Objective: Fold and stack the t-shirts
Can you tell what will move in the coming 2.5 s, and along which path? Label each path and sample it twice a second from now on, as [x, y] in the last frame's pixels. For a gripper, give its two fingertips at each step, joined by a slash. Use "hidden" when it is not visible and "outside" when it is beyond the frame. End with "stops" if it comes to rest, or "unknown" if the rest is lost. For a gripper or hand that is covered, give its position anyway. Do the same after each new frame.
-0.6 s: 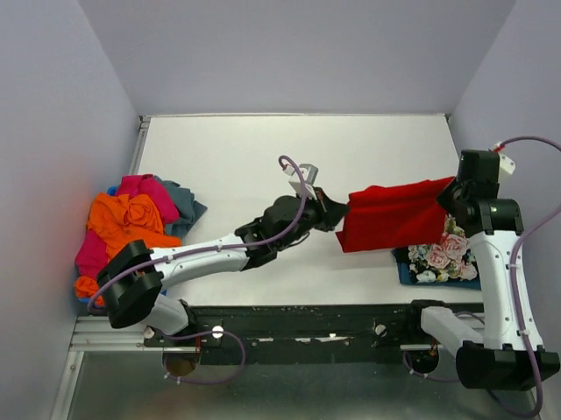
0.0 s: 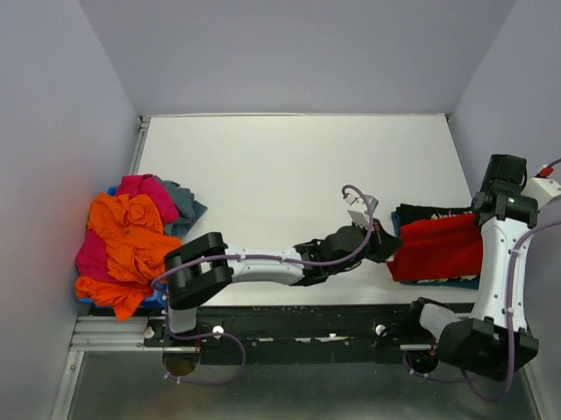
folded red t-shirt: [439, 249] [443, 249] [442, 243] [441, 238] stops
robot's left gripper: [400, 240]/[400, 240] [409, 230]/[409, 230] [388, 211]/[408, 209] [393, 192]/[398, 192] [355, 199]/[373, 201] [253, 202]/[281, 204]
robot's right gripper: [502, 231]/[502, 231] [511, 238]/[511, 238] [493, 211]/[507, 225] [482, 200]/[489, 210] [436, 179]/[457, 200] [383, 189]/[406, 194]

